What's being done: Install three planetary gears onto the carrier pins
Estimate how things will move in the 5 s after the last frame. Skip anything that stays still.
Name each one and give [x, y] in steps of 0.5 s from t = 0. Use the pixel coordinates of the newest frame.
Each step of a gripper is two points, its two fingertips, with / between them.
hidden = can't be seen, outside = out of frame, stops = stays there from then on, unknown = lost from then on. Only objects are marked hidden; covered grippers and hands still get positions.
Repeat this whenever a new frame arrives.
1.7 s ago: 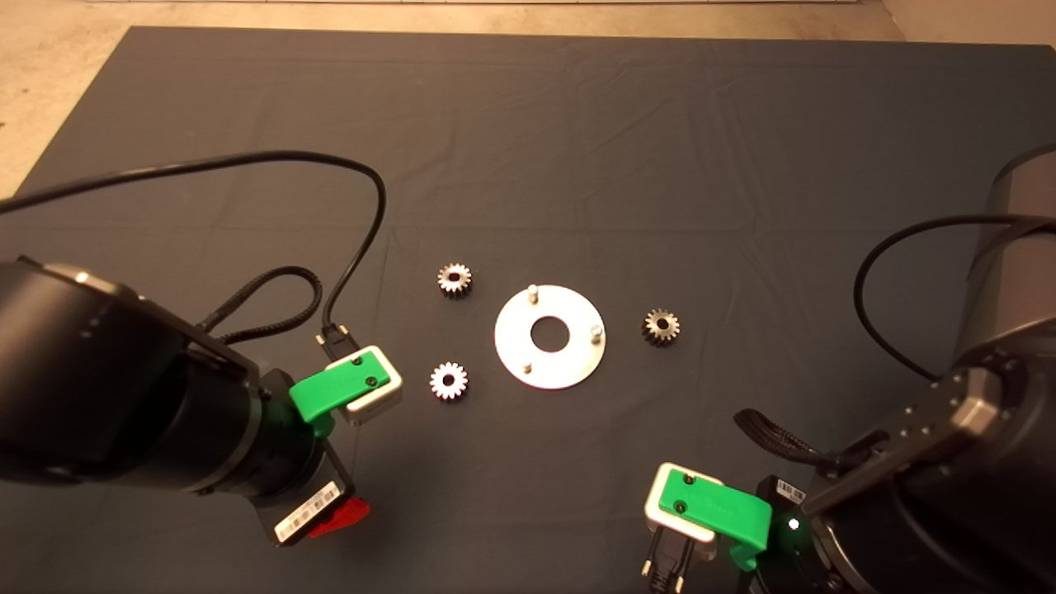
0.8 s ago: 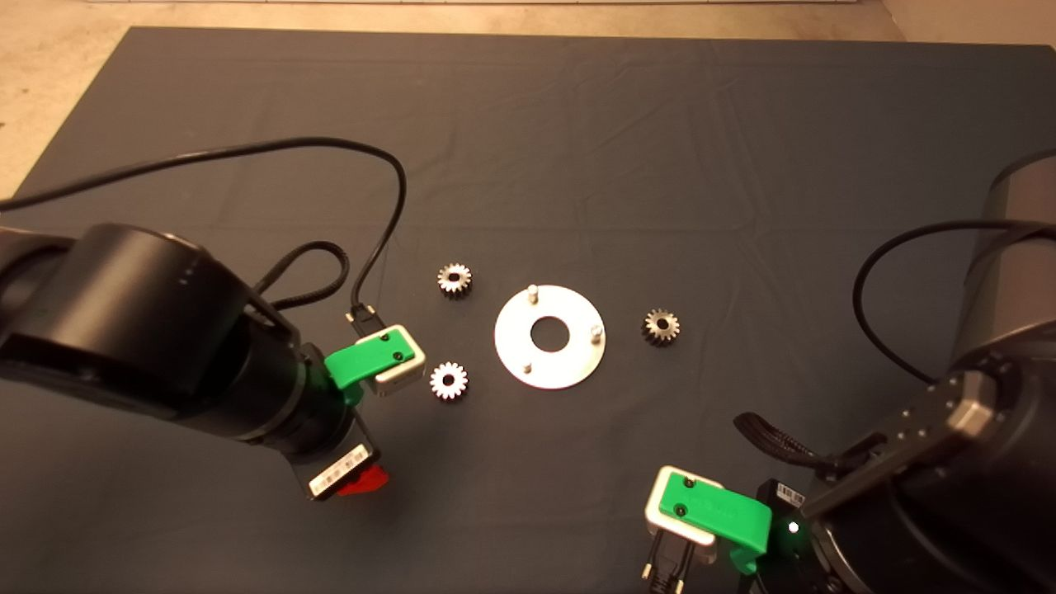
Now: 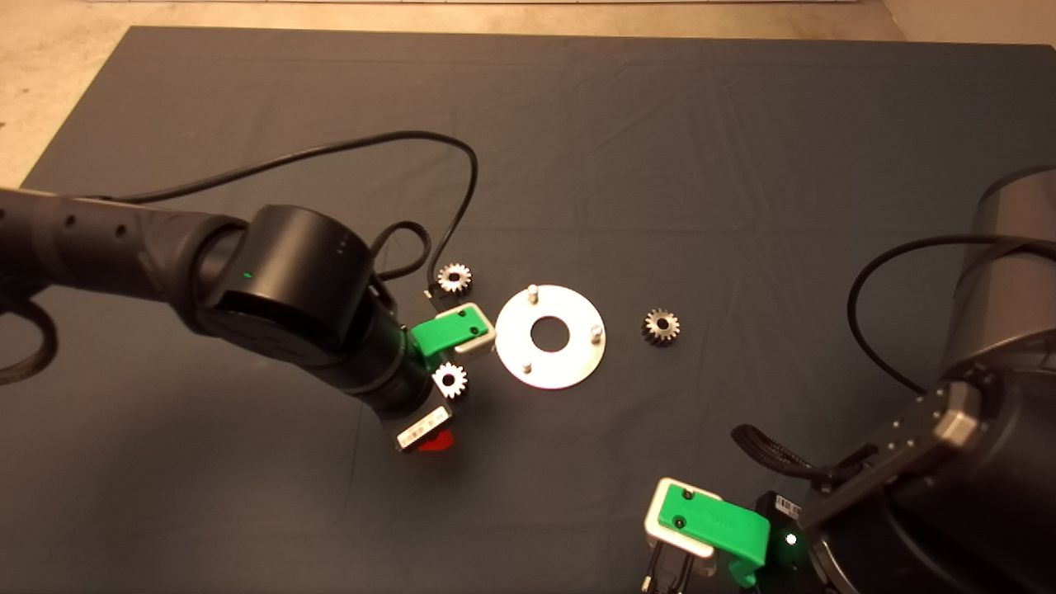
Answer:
robot's left gripper: [409, 380]/[444, 436] [429, 370]/[463, 423] [428, 359]/[461, 411] [429, 366]/[461, 416] [428, 361]/[460, 410] [426, 357]/[458, 405] [427, 364]/[458, 411] [427, 364]/[458, 411] [425, 359]/[457, 405] [429, 360]/[459, 404] [436, 363]/[465, 401]

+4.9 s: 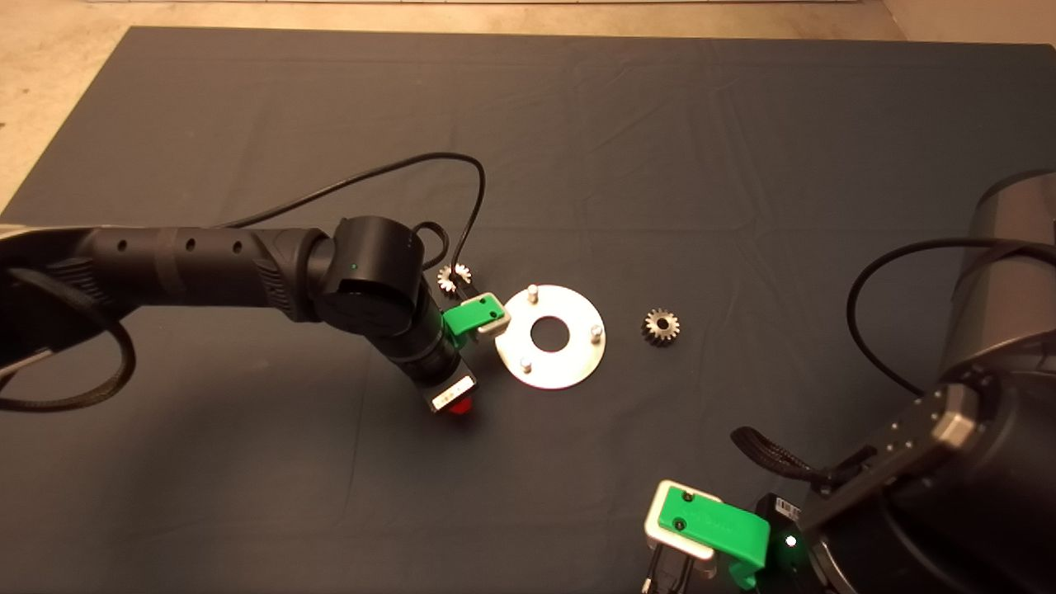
robot's left gripper: [435, 362]/[464, 402] [437, 363]/[465, 400] [439, 367]/[461, 397] [441, 369]/[460, 394] [445, 371]/[461, 392] [446, 372]/[461, 391] [447, 373]/[460, 390] [437, 377]/[449, 394] [439, 352]/[452, 370] [464, 351]/[476, 369] [475, 343]/[488, 362]

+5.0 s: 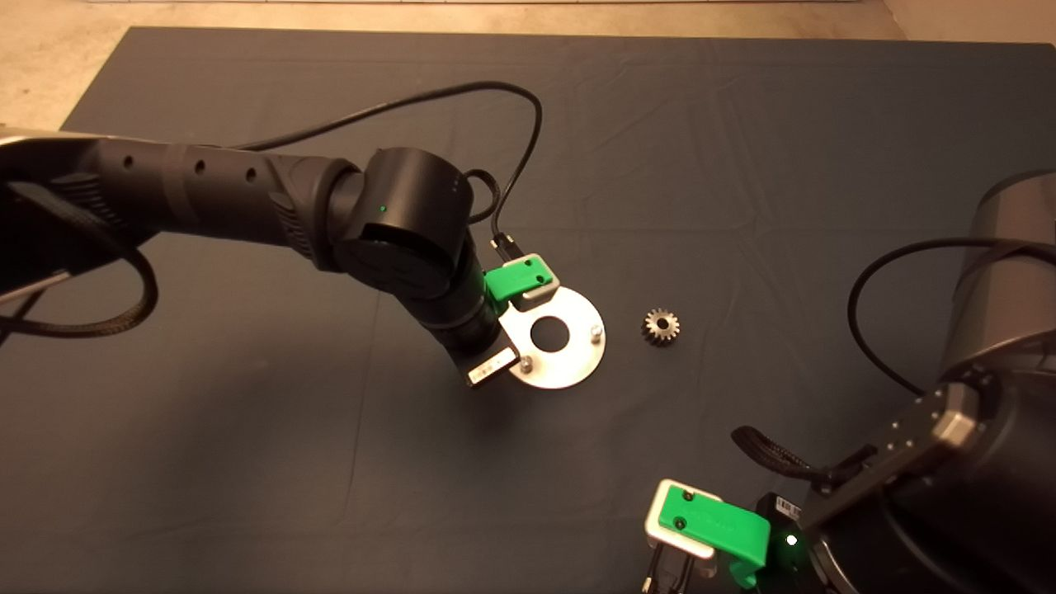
robot's left gripper: [475, 343]/[488, 362] [500, 347]/[513, 366] [522, 352]/[535, 371] [522, 340]/[535, 358] [535, 356]/[548, 374] [536, 360]/[549, 378] [532, 355]/[545, 372] stops

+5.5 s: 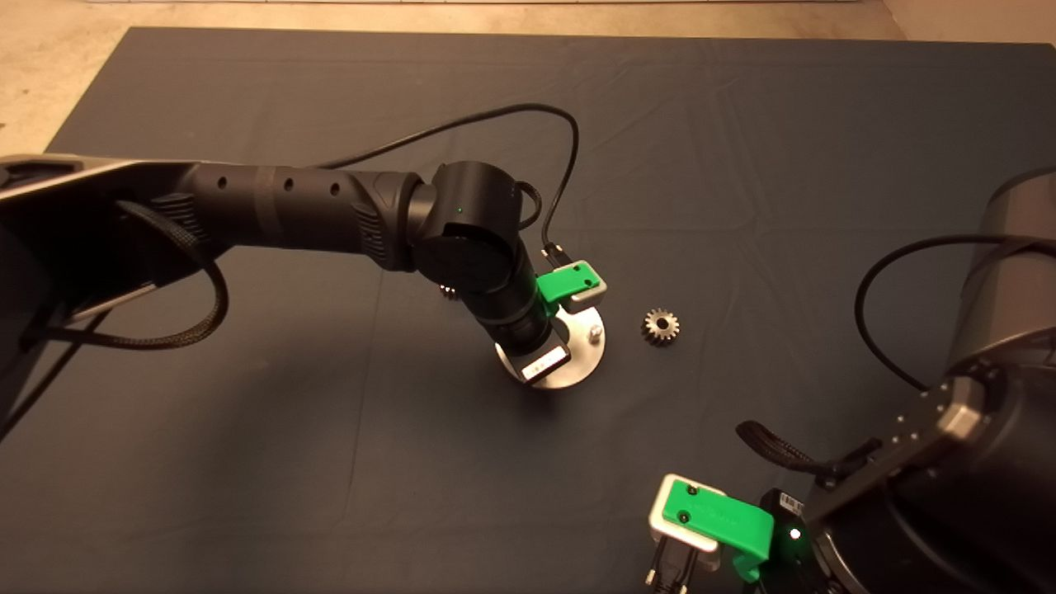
robot's left gripper: [531, 348]/[543, 365] [524, 349]/[535, 365] [525, 349]/[537, 366] [525, 350]/[537, 367] [531, 360]/[543, 376] [530, 359]/[543, 376] [530, 358]/[544, 378] [531, 356]/[549, 381] [528, 357]/[551, 388] [510, 322]/[537, 355] [478, 302]/[505, 336]

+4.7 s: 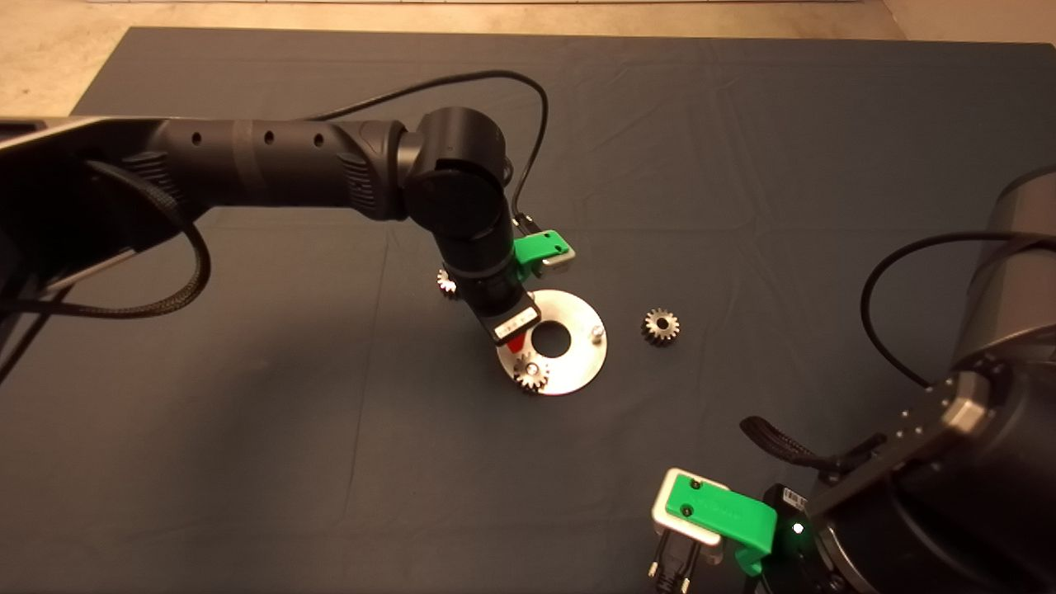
robot's left gripper: [493, 313]/[519, 346] [476, 298]/[503, 332] [469, 279]/[496, 315] [457, 266]/[483, 302] [449, 261]/[475, 295] [433, 259]/[458, 293] [437, 257]/[463, 290] [442, 254]/[468, 286] [438, 255]/[465, 286] [448, 258]/[475, 288] [446, 261]/[474, 291]

